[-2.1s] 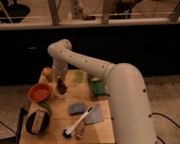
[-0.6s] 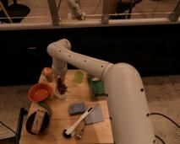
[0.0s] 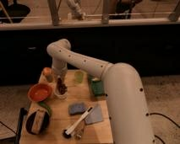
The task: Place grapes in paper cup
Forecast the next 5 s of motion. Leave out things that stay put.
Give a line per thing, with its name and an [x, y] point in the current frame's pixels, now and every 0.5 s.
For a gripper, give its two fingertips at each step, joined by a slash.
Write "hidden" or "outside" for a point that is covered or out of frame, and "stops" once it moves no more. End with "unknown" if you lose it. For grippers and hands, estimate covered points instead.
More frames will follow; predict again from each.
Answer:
robot's right gripper: [59, 83]/[57, 83] [59, 83]/[58, 83] [62, 84]/[55, 83] [67, 84]/[49, 82] [68, 84]/[49, 82] [68, 83]/[49, 82] [69, 83]/[50, 81] stops

